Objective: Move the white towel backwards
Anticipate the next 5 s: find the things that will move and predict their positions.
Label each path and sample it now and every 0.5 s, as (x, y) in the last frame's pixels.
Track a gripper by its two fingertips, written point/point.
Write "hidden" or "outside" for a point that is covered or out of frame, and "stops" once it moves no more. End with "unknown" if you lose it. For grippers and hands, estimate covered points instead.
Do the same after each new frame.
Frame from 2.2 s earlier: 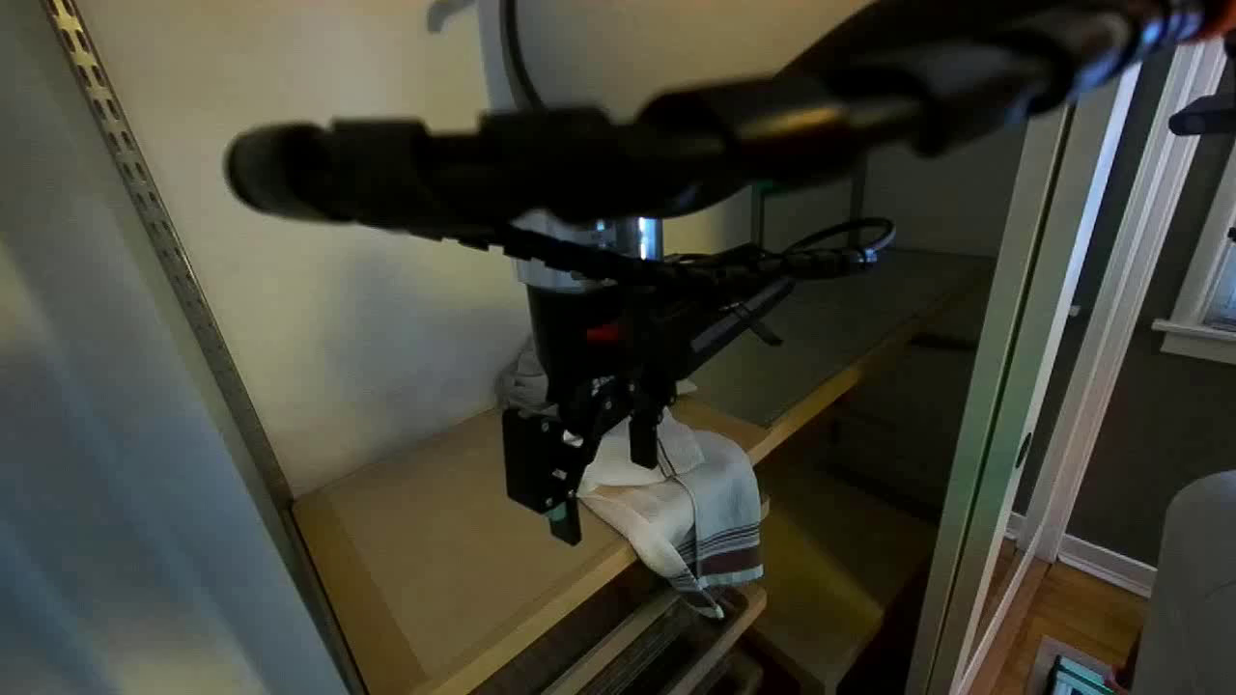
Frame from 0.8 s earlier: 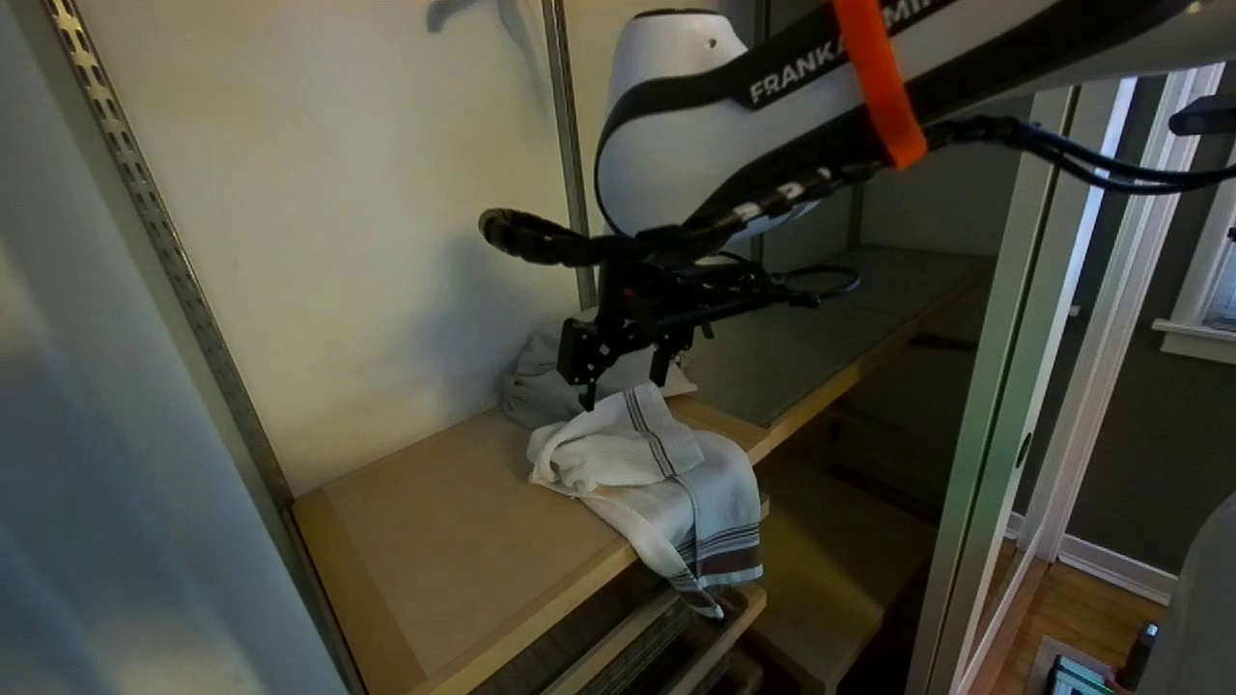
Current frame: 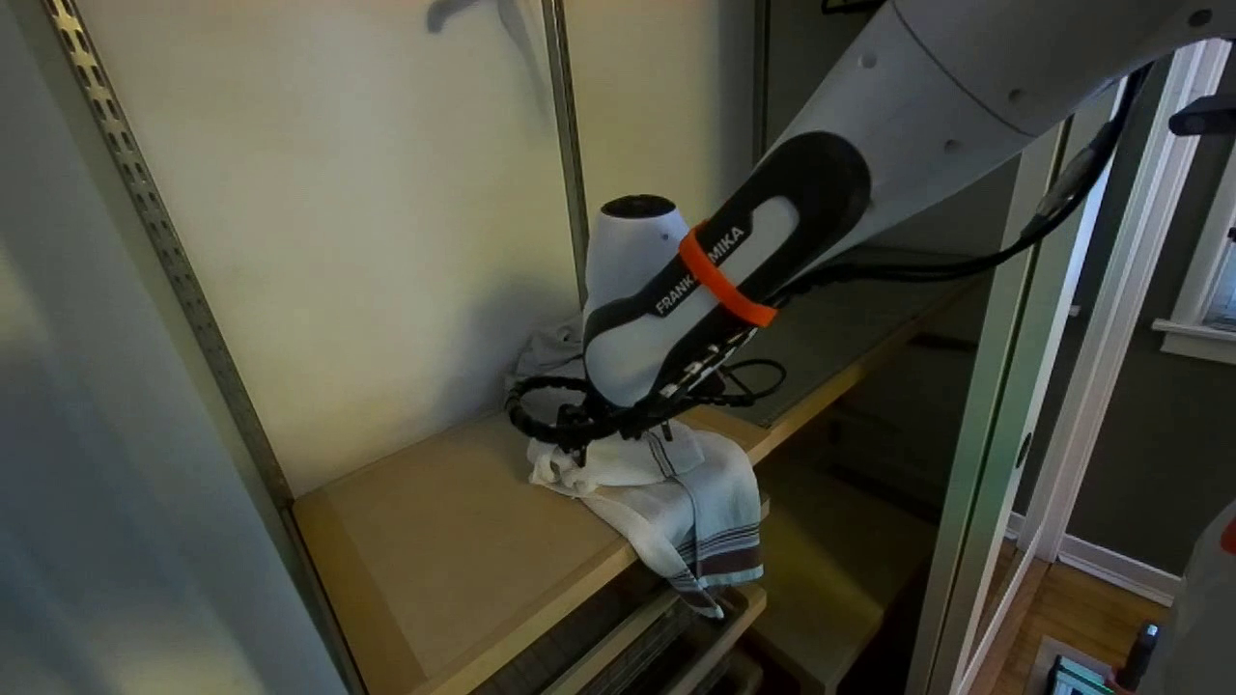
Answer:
white towel with brown stripes: (666, 492) (666, 492) (669, 494) (649, 475) (536, 442) (456, 375) (484, 358) (548, 404) (568, 411) stops
gripper: (632, 435)/(581, 461) (603, 452)/(580, 464) (612, 461)/(609, 463) (589, 402)/(585, 403) (475, 231)/(469, 231) (398, 82)/(391, 79) (529, 241)/(524, 240) (618, 320)/(614, 320) (664, 298)/(648, 299) (578, 316)/(528, 319) (562, 328)/(501, 333)

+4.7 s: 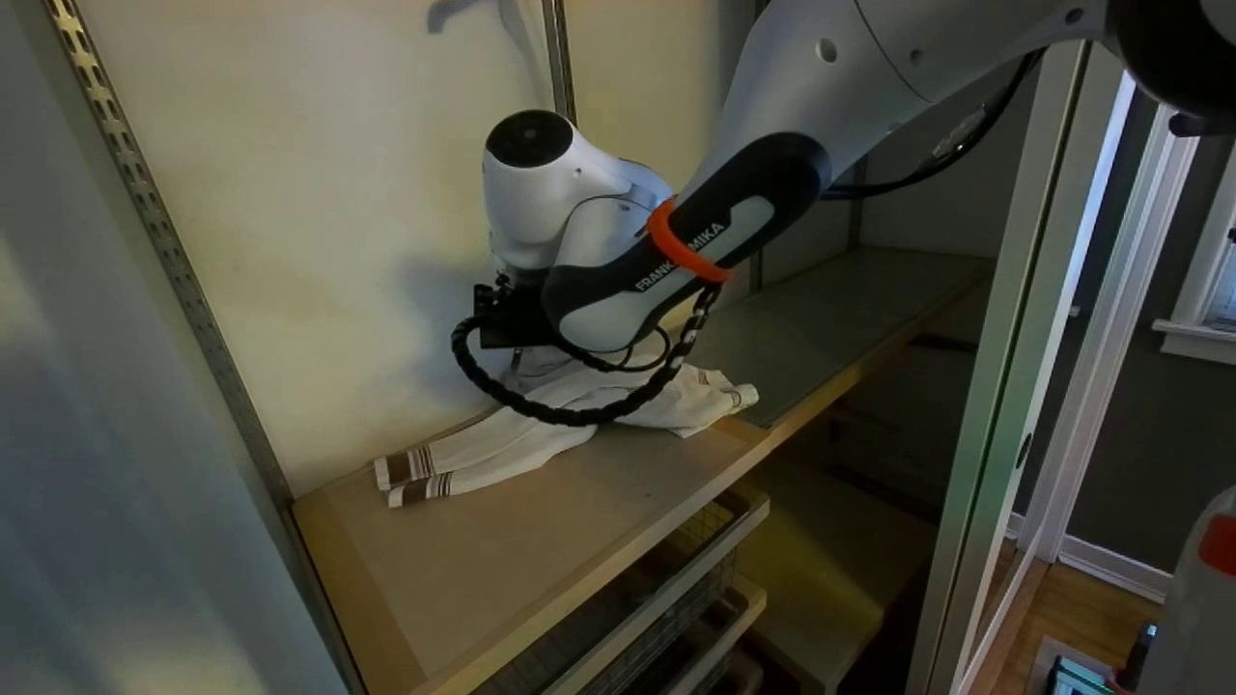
gripper: (563, 326)/(502, 330) (540, 344)/(480, 355) (501, 400)/(451, 431) (463, 416)/(429, 461) (444, 416)/(419, 464) (443, 443)/(433, 494) (426, 438)/(423, 487) (429, 454)/(429, 491) (437, 478)/(438, 497) (438, 487)/(439, 490) (428, 521)/(429, 522)

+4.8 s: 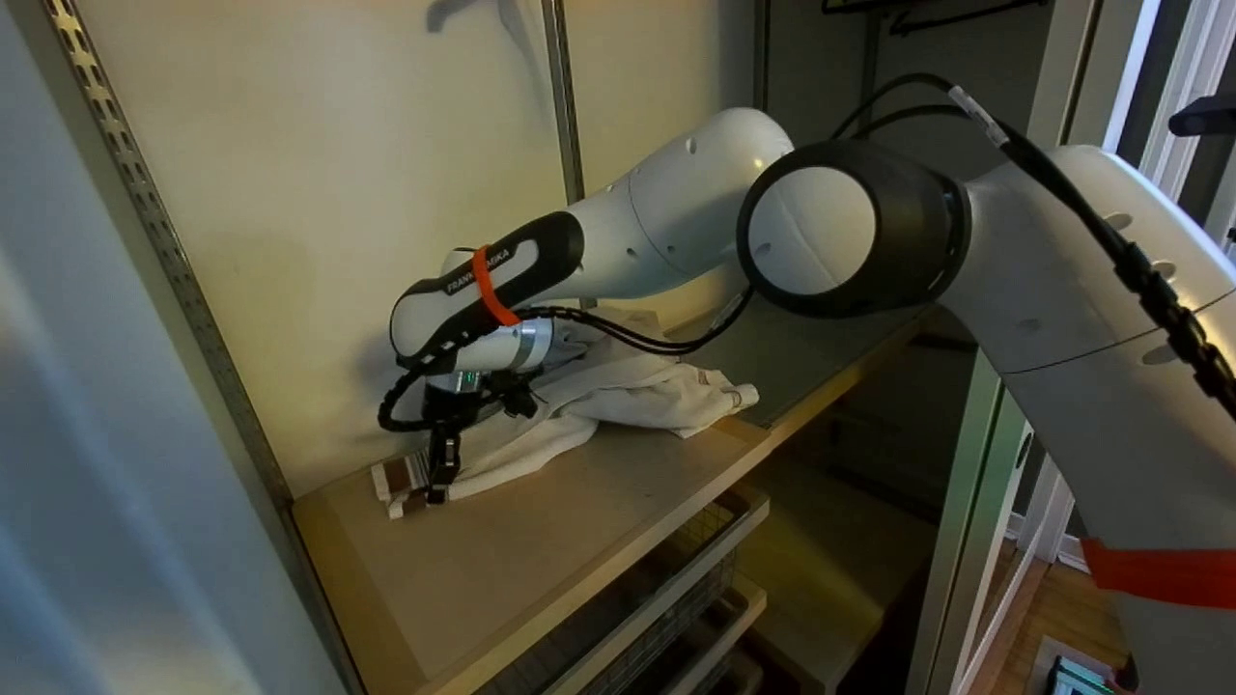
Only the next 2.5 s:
white towel with brown stripes: (570, 421) (546, 449) (522, 477) (510, 492) stops
gripper: (438, 498)/(438, 500) (406, 575)/(407, 576) (400, 604)/(407, 611) (422, 497)/(424, 523) (501, 404)/(487, 435) (604, 352)/(581, 388)

